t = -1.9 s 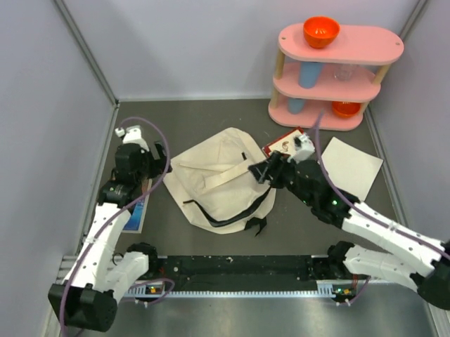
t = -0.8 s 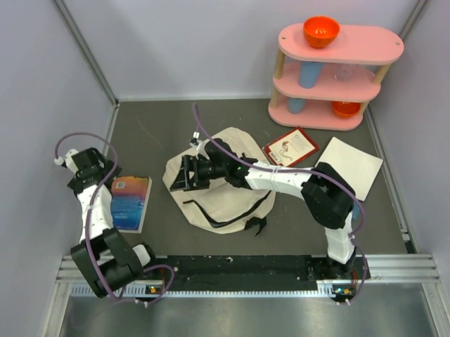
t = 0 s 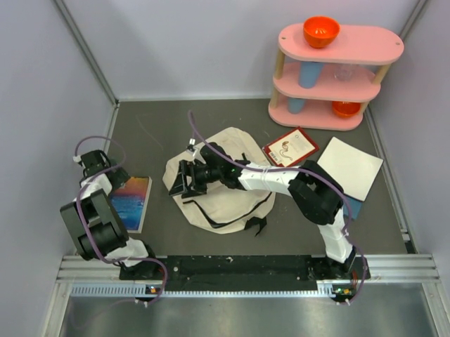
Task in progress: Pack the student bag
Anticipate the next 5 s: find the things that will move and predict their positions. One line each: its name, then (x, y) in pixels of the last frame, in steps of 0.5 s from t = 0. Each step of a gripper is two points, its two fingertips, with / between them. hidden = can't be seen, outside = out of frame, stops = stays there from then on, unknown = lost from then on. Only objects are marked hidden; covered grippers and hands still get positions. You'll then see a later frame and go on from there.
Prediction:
blue and orange book: (131, 204) (142, 209) (151, 213) (153, 211) (154, 209) (150, 210) (146, 210) (146, 210) (146, 210) (149, 209) (151, 209)
robot's left gripper: (107, 196)/(125, 181) (124, 196)/(138, 181) (131, 205)/(145, 190) (136, 207)/(149, 191) (138, 197)/(147, 186) (147, 198)/(156, 187) (121, 197)/(135, 181) (124, 207)/(136, 190) (127, 206)/(138, 190) (135, 198)/(144, 185) (134, 200)/(144, 187)
robot's right gripper: (169, 196)/(181, 198) (171, 196)/(183, 198) (166, 208)/(179, 209) (165, 212)/(176, 212) (164, 213)/(170, 214) (154, 201)/(162, 203) (163, 206)/(174, 208) (159, 201)/(171, 203) (161, 204)/(173, 207) (162, 205)/(169, 207) (162, 205)/(167, 206)

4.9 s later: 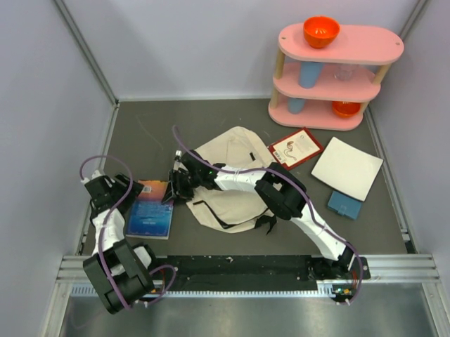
blue and orange book: (151, 209) (150, 210) (157, 209) (173, 189) (198, 173) (219, 177) (215, 185) (208, 190) (209, 194) (211, 201) (213, 202)
robot's left gripper: (134, 199)/(144, 186) (132, 200)/(142, 186) (115, 184)/(131, 165) (129, 159)/(143, 144) (170, 154)/(183, 153) (180, 149)/(191, 152) (192, 159)/(201, 162) (182, 180)/(197, 177) (189, 187)/(202, 183) (194, 178)/(204, 177) (201, 179)/(208, 180)
robot's right gripper: (161, 204)/(168, 206) (162, 204)/(163, 205) (167, 202)/(169, 202) (185, 184)/(186, 183) (208, 170)/(210, 169) (230, 169)/(232, 168) (235, 180)/(236, 180) (221, 186)/(222, 186) (219, 189)/(221, 189) (222, 195)/(222, 194) (224, 194)/(225, 194)

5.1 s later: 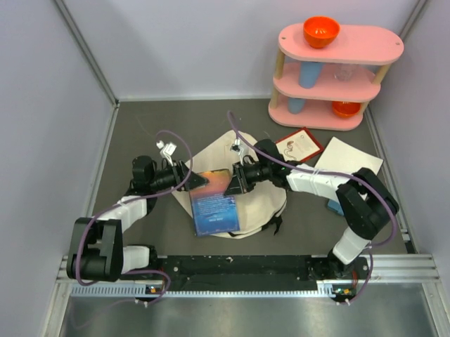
blue and orange book: (213, 202) (209, 189) (205, 175) (207, 163) (209, 157) (209, 156) (211, 158) (214, 161) (215, 159) (215, 164) (214, 163)
robot's left gripper: (202, 180)/(209, 180) (203, 180)/(206, 180) (192, 160)/(196, 160) (192, 144)/(194, 143) (189, 141)/(191, 139) (189, 140)/(190, 138) (191, 144)/(192, 142) (193, 148)/(196, 146) (199, 148)/(200, 147) (197, 153)/(199, 153) (195, 150)/(196, 150)
robot's right gripper: (224, 194)/(225, 193) (222, 191)/(225, 190) (232, 179)/(241, 180) (225, 180)/(230, 185) (221, 178)/(227, 183) (216, 170)/(221, 176) (218, 171)/(220, 173) (222, 174)/(224, 174) (224, 174)/(225, 174) (233, 176)/(239, 179) (236, 175)/(241, 180)

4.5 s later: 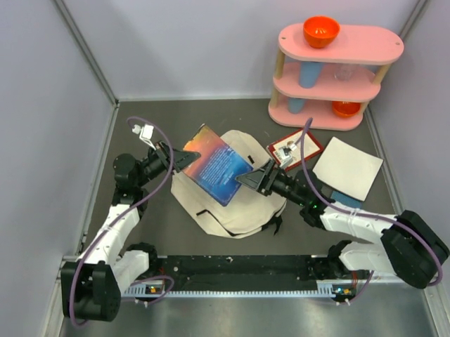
blue and orange book: (214, 165) (214, 163) (214, 161) (215, 160) (217, 161) (234, 169) (260, 177) (298, 173) (331, 166) (336, 167) (341, 167)
robot's left gripper: (197, 153)/(198, 153) (195, 150)/(196, 149) (194, 149)/(195, 148) (195, 149)/(195, 149) (196, 150)/(196, 149) (186, 146)/(196, 145) (171, 156)/(190, 155) (209, 174)/(228, 185) (253, 198)/(269, 215) (261, 207)/(273, 218) (267, 209)/(268, 210)
robot's right gripper: (236, 177)/(242, 181) (236, 175)/(240, 180) (228, 170)/(232, 175) (225, 166)/(227, 171) (225, 168)/(225, 169) (245, 172)/(247, 173) (263, 182)/(267, 183) (304, 177)/(309, 179) (336, 171)/(341, 173) (340, 172)/(346, 174) (339, 174)/(344, 176)

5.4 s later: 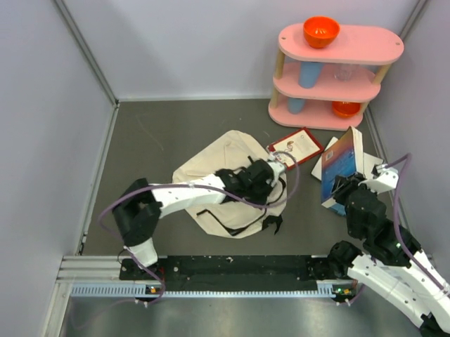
blue and orange book: (342, 167) (308, 179) (282, 188) (267, 192) (256, 193) (243, 185) hidden hidden (226, 181) hidden hidden
robot's left gripper: (264, 202)/(264, 202) (237, 155)/(237, 155) (238, 155)/(238, 155) (242, 153)/(242, 153) (240, 160)/(240, 160) stops
robot's right gripper: (338, 175)/(344, 177) (309, 178)/(314, 179) (290, 196)/(294, 196) (266, 206)/(269, 208) (263, 197)/(265, 199) (251, 191)/(254, 193) (227, 177)/(230, 179) (226, 179)/(235, 186) (242, 192)/(245, 194) (236, 188)/(237, 189) (242, 182)/(243, 184)

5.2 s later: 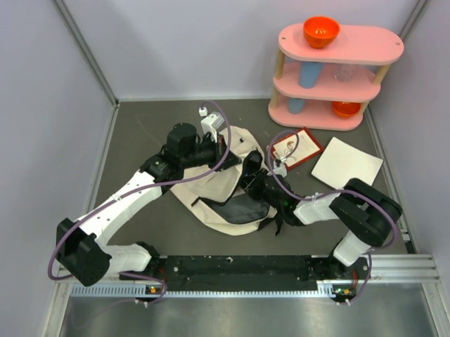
cream backpack: (226, 182) (226, 182) (226, 182) (226, 182) (226, 182) (228, 183) (229, 183) (229, 183) (222, 180) (213, 172) (213, 172)
robot's left gripper: (241, 160)/(241, 160) (240, 161)/(240, 161) (240, 161)/(240, 161) (240, 161)/(240, 161) (239, 163)/(239, 163) (237, 177)/(240, 178) (208, 180)/(226, 184) (190, 207)/(209, 201) (192, 205)/(206, 194) (189, 192)/(203, 181) (183, 187)/(199, 178)
robot's right gripper: (236, 180)/(237, 181) (233, 181)/(241, 186) (245, 181)/(253, 185) (234, 186)/(235, 187) (236, 184)/(242, 187) (277, 178)/(291, 184) (290, 169)/(308, 178) (264, 176)/(279, 184) (243, 185)/(257, 192) (230, 178)/(244, 186) (253, 156)/(271, 162)

